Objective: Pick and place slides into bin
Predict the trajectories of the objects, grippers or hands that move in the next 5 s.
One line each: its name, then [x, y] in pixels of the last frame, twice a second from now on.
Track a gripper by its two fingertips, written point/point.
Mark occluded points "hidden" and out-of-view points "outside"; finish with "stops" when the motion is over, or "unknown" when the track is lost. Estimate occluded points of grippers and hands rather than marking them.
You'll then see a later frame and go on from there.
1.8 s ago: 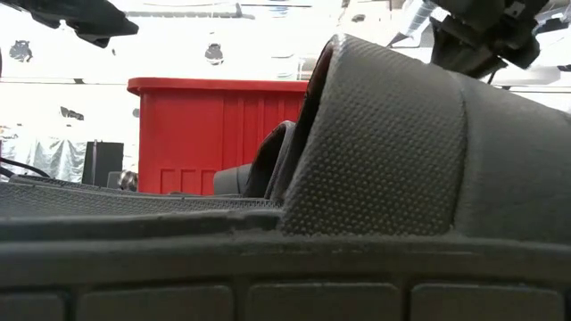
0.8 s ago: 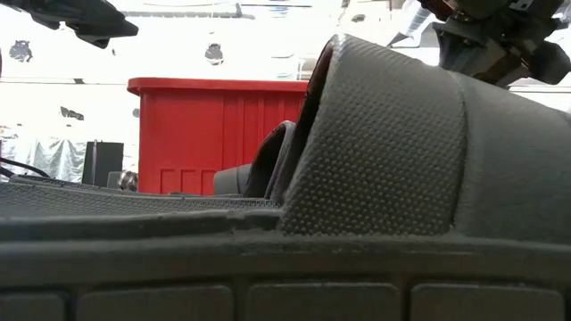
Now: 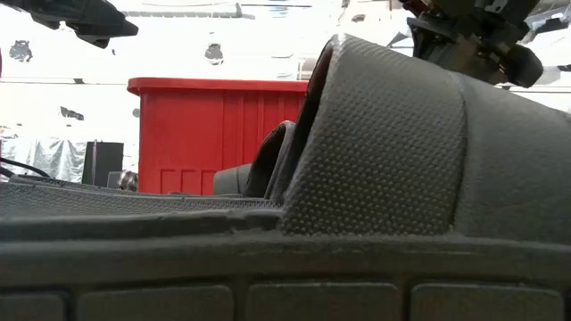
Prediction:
black slide sandal: [299, 185] [299, 185] [301, 185] [302, 185] [302, 185] [302, 185] [290, 184] [277, 182] [281, 175] [282, 148] [284, 80]
black slide sandal: [330, 218] [330, 218] [330, 218] [330, 218] [330, 218] [330, 218] [329, 218] [328, 218] [323, 214] stops
robot's right gripper: [397, 110]/[415, 119] [395, 156]/[415, 160] [397, 194]/[417, 194] [391, 184]/[410, 184] [383, 184]/[402, 184] [381, 184]/[399, 185] [382, 214]/[401, 215] [400, 227]/[402, 227] [398, 175]/[398, 175] [388, 116]/[388, 116] [384, 68]/[384, 68]

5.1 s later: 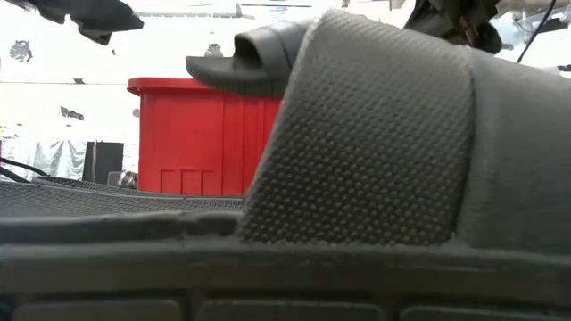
black slide sandal: [287, 64] [314, 34] [327, 34] [333, 26] [335, 21] [337, 21] [337, 20] [345, 27] [341, 31] [341, 29] [342, 25]
robot's left gripper: [145, 22]/[134, 11] outside outside [256, 9]/outside [272, 9]/outside [255, 16]/[255, 2] [259, 23]/[261, 8] [274, 33]/[277, 18] [268, 38]/[271, 24] [266, 41]/[268, 28] [263, 49]/[268, 33]
robot's right gripper: [385, 55]/[385, 55] [394, 28]/[394, 28] [400, 21]/[400, 21] [404, 14]/[404, 14] [406, 11]/[406, 11] [407, 10]/[407, 10] [406, 9]/[406, 9] [407, 7]/[407, 7] [406, 9]/[406, 9] [409, 1]/[409, 1] [408, 1]/[408, 1]

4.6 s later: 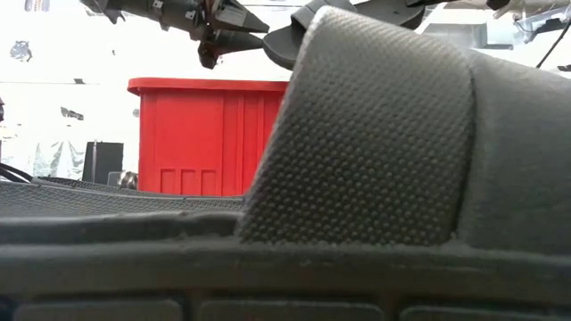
black slide sandal: [341, 29] [342, 25] [343, 21] [340, 22] [327, 18] [307, 10] [295, 16] [294, 43] [293, 70] hidden hidden
robot's left gripper: [265, 42]/[267, 30] [265, 43]/[269, 26] [282, 46]/[285, 29] [284, 39]/[284, 37] [269, 23]/[269, 21] [252, 18]/[253, 17] outside [287, 31]/[287, 31] [280, 61]/[280, 61] [285, 93]/[285, 93] [286, 99]/[286, 99]
robot's right gripper: [408, 1]/[408, 1] [408, 1]/[408, 1] [408, 1]/[408, 1] [409, 1]/[409, 1] [403, 1]/[411, 5] [403, 12]/[413, 15] [415, 23]/[420, 22] [432, 26]/[430, 23] [446, 43]/[441, 37] [444, 46]/[439, 40] [443, 48]/[439, 43]

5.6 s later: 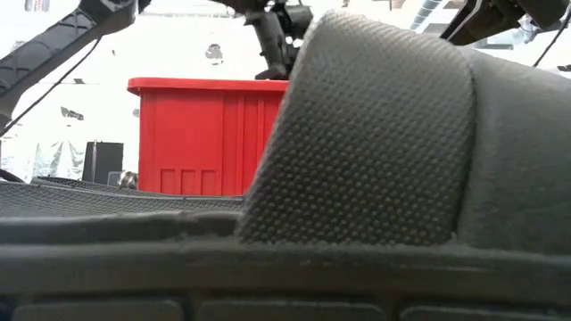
black slide sandal: hidden hidden hidden [308, 34] [295, 26] [289, 51] [290, 80] hidden hidden hidden hidden
robot's left gripper: [299, 113]/[298, 113] [307, 121]/[306, 121] [294, 114]/[293, 115] [296, 40]/[296, 39] [253, 20]/[253, 19] [249, 42]/[249, 42] [272, 91]/[272, 91] [275, 103]/[274, 103] [280, 101]/[279, 101] [290, 124]/[289, 124] [294, 126]/[293, 126]
robot's right gripper: [442, 48]/[439, 43] [441, 48]/[438, 43] [440, 49]/[438, 44] [435, 56]/[434, 51] [435, 56]/[434, 51] [434, 56]/[433, 51] [436, 61]/[435, 57] [437, 63]/[435, 59] [437, 64]/[435, 59] [436, 64]/[435, 60] [434, 70]/[433, 65]

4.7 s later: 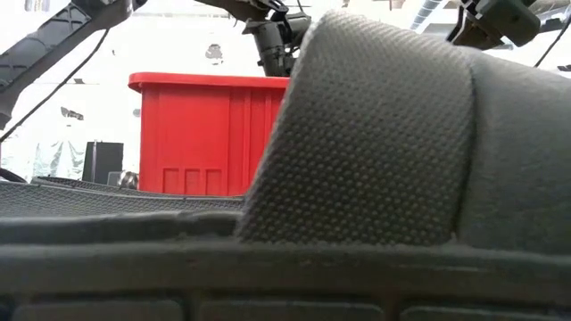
robot's left gripper: [295, 125]/[294, 125] [298, 124]/[297, 125] [305, 121]/[303, 123] [307, 123]/[305, 124] [309, 122]/[303, 126] [318, 116]/[312, 122] [321, 108]/[318, 115] [308, 77]/[308, 84] outside outside outside

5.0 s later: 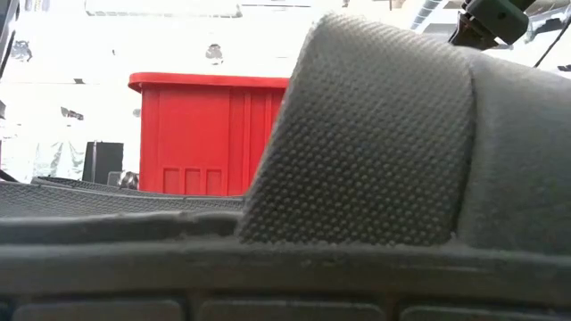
robot's left gripper: outside outside [268, 66]/[270, 63] [283, 106]/[285, 105] [287, 120]/[287, 119] [284, 120]/[283, 123] [282, 122]/[282, 122] [286, 97]/[286, 97] [297, 121]/[297, 121] [304, 124]/[304, 124] [289, 126]/[289, 126]

